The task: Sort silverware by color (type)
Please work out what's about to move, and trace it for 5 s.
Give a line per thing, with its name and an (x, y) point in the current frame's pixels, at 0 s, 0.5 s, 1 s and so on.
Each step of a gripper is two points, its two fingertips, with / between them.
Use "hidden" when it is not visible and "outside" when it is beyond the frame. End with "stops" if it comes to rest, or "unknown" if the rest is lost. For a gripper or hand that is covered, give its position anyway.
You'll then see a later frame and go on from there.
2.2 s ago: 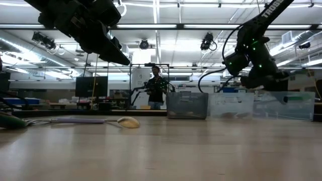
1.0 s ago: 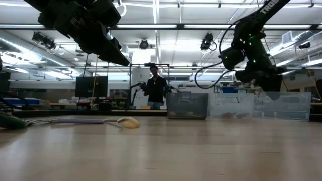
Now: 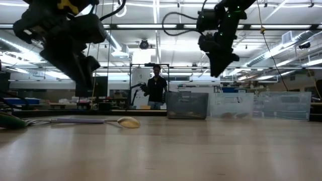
purple-handled spoon: (62, 121) (62, 121) (62, 121) (62, 121) (62, 121) (62, 121) (62, 121) (62, 121) (62, 121) (60, 121) (55, 121)
robot's left gripper: (91, 89)/(83, 84) (56, 105)/(45, 102) (21, 104)/outside (8, 101)/outside outside outside outside outside (2, 118)/outside outside outside
robot's right gripper: (213, 77)/(216, 78) (185, 61)/(188, 63) (176, 51)/(179, 53) (174, 46)/(177, 49) (175, 44)/(178, 47) (176, 44)/(179, 47) (175, 43)/(178, 46) (175, 43)/(178, 46) (176, 46)/(179, 49) (176, 52)/(179, 54) (173, 52)/(176, 55)

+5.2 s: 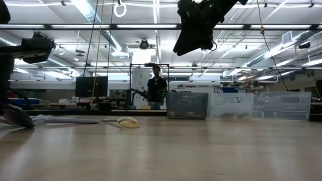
large iridescent spoon: (20, 118) (41, 97) (76, 78) (104, 48) (119, 32) (122, 30) (123, 32) (128, 39) (131, 49) (132, 58) (130, 48)
small iridescent spoon: hidden hidden hidden hidden hidden hidden hidden (128, 39) (130, 47) (132, 55) (129, 46)
robot's left gripper: (6, 113)/(3, 114) (30, 92)/(27, 93) (65, 77)/(63, 78) (102, 38)/(101, 39) (114, 13)/(113, 13) outside outside (115, 2)/(115, 1) (120, 14)/(118, 12) (120, 30)/(112, 20) (111, 64)/(105, 58)
robot's right gripper: (175, 52)/(178, 55) (171, 64)/(175, 67) (145, 76)/(148, 80) (130, 63)/(133, 67) (125, 57)/(129, 59) (122, 51)/(126, 51) (129, 59)/(132, 59) (119, 38)/(121, 41) (122, 45)/(122, 46) (124, 50)/(124, 50) (123, 40)/(123, 40)

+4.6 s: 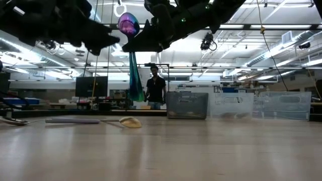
large iridescent spoon: (132, 57) (129, 46) (125, 36) (124, 35) (122, 34) (124, 38) (126, 40) (127, 40) (130, 49) (135, 59) (143, 66)
small iridescent spoon: (132, 55) (128, 44) (123, 35) (122, 34) (121, 32) (121, 37) (120, 38) (121, 37) (122, 31) (123, 28) (123, 31)
robot's left gripper: (119, 40)/(111, 30) (110, 65)/(104, 58) (113, 54)/(108, 49) (117, 56)/(115, 53) (118, 56)/(117, 56) (112, 64)/(112, 64) (111, 55)/(111, 55) (112, 55)/(112, 55) (112, 47)/(112, 47) (109, 52)/(109, 52) (104, 62)/(104, 62)
robot's right gripper: (125, 50)/(125, 50) (123, 38)/(123, 38) (121, 26)/(121, 27) (119, 16)/(120, 16) (119, 18)/(119, 18) (120, 30)/(120, 31) (121, 32)/(121, 33) (122, 36)/(122, 37) (124, 44)/(124, 44) (125, 48)/(126, 48) (130, 55)/(130, 55)

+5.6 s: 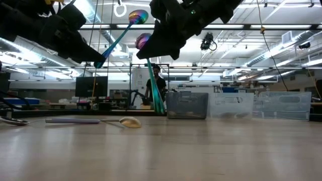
large iridescent spoon: (151, 74) (155, 70) (165, 56) (185, 54) (198, 60) (211, 64) (233, 70) (249, 74) (265, 81) (277, 86) (277, 95)
small iridescent spoon: (123, 35) (123, 27) (122, 21) (121, 15) (123, 21) (124, 27) stops
robot's left gripper: (105, 59)/(104, 59) (107, 51)/(107, 51) (109, 44)/(109, 43) (110, 35)/(110, 34) (110, 39)/(109, 38) (108, 51)/(108, 51) stops
robot's right gripper: (138, 55)/(138, 56) (141, 52)/(141, 52) (152, 39)/(152, 39) (174, 44)/(174, 44) (184, 53)/(184, 53) (200, 60)/(200, 60) (221, 69)/(221, 68) (238, 74)/(238, 74) (253, 86)/(254, 86) (263, 94)/(263, 94) (263, 95)/(263, 95)

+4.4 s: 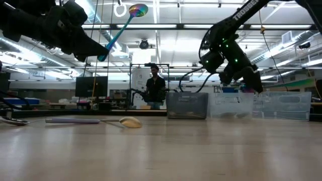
large iridescent spoon: (277, 85) (277, 92) (277, 104) (277, 112) stops
small iridescent spoon: (124, 29) (124, 29) (124, 29) (124, 29) (124, 29) (124, 23) (120, 12) (112, 6) (110, 3) (109, 5) (111, 5)
robot's left gripper: (108, 52)/(108, 52) (107, 52)/(107, 51) (107, 52)/(107, 52) (107, 52)/(107, 52) (106, 57)/(105, 56) (110, 47)/(110, 47) (114, 31)/(113, 30) (114, 9)/(114, 8) outside outside (116, 3)/(116, 2)
robot's right gripper: (262, 93)/(263, 93) (262, 95)/(263, 95) (260, 97)/(260, 97) (257, 98)/(258, 98) (252, 91)/(254, 90) (215, 65)/(217, 66) (169, 22)/(171, 28) outside outside/(130, 2) outside outside

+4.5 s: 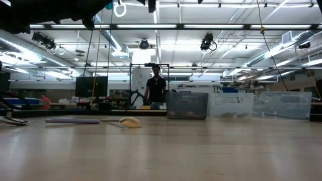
small iridescent spoon: (109, 5) (111, 5) (113, 6) (114, 7) (114, 8) (115, 9) (125, 25) (137, 45) (166, 52) (191, 55) (203, 57)
robot's left gripper: outside (116, 3)/(116, 2) (116, 0)/outside outside (117, 23)/(113, 17) (110, 56)/(106, 51) (101, 74)/(97, 69) (99, 77)/(95, 73) (107, 64)/(101, 62) (109, 58)/(104, 55) (108, 62)/(103, 58)
robot's right gripper: outside outside outside outside outside outside (114, 7)/(114, 7) (138, 53)/(138, 53) (172, 66)/(172, 66) (198, 61)/(198, 61) (213, 64)/(213, 64)

